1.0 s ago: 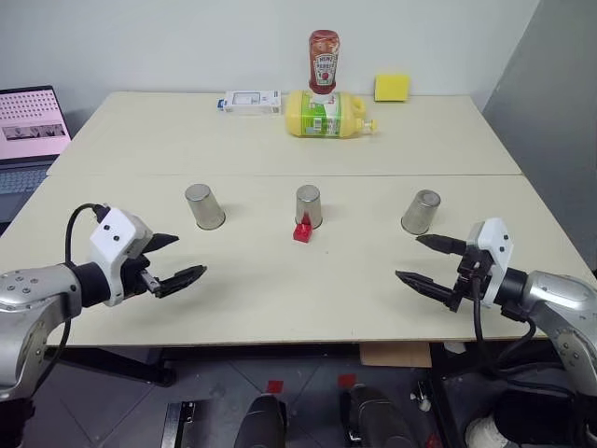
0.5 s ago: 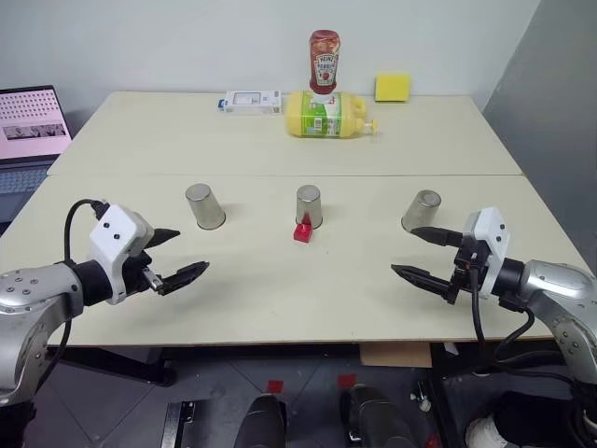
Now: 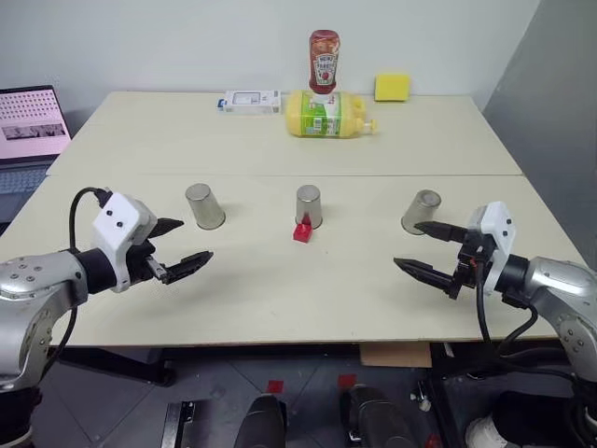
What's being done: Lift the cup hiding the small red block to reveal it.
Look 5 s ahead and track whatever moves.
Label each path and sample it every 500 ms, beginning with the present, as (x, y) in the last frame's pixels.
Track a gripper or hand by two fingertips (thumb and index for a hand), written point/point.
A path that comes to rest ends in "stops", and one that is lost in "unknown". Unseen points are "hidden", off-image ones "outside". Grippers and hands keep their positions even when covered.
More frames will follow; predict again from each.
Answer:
small red block: (302, 233) (302, 233) (302, 233) (301, 235) hidden hidden hidden hidden hidden (408, 224) (408, 224)
steel cup: (309, 206) (309, 206) (309, 206) (298, 214) (296, 212) (409, 217) (409, 217) (409, 217) (411, 209) (413, 201) (441, 200)
steel cup: (421, 212) (421, 212) (421, 212) (421, 212) (414, 212) (316, 213) stops
left gripper: (184, 222)/(214, 253) (192, 228)/(219, 259) (190, 231)/(216, 262) (187, 231)/(214, 262) (187, 227)/(214, 259) (192, 225)/(217, 258) (212, 220)/(234, 256) (230, 223)/(248, 261) (232, 223)/(250, 260) (233, 222)/(253, 259) (229, 219)/(251, 256)
right gripper: (414, 225)/(394, 259) (420, 231)/(398, 265) (415, 229)/(394, 265) (411, 227)/(391, 262) (412, 230)/(392, 265) (417, 225)/(392, 256) (435, 202)/(404, 223) (434, 196)/(403, 209) (431, 189)/(402, 201) (428, 182)/(400, 193) (448, 169)/(417, 185)
hand on the left: outside outside outside (500, 201)/(494, 230) (339, 201)/(316, 219) (326, 201)/(298, 218) outside outside outside outside outside
hand on the right: outside outside (325, 215)/(288, 202) (312, 220)/(282, 219) (409, 219)/(375, 223) (426, 222)/(389, 224) outside outside outside outside outside

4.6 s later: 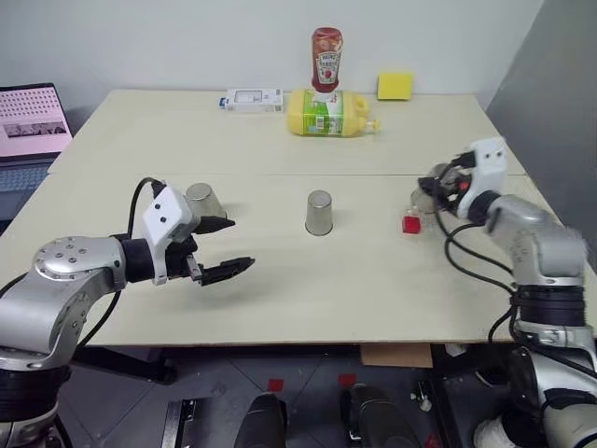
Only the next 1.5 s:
steel cup: (430, 189) (443, 203) (457, 218) (465, 227)
left gripper: (235, 222)/(256, 259) (228, 219)/(249, 255) (220, 215)/(243, 251) (206, 218)/(231, 252)
right gripper: (446, 169)/(418, 181) (448, 169)/(417, 185) (450, 169)/(416, 190) (440, 188)/(409, 215)

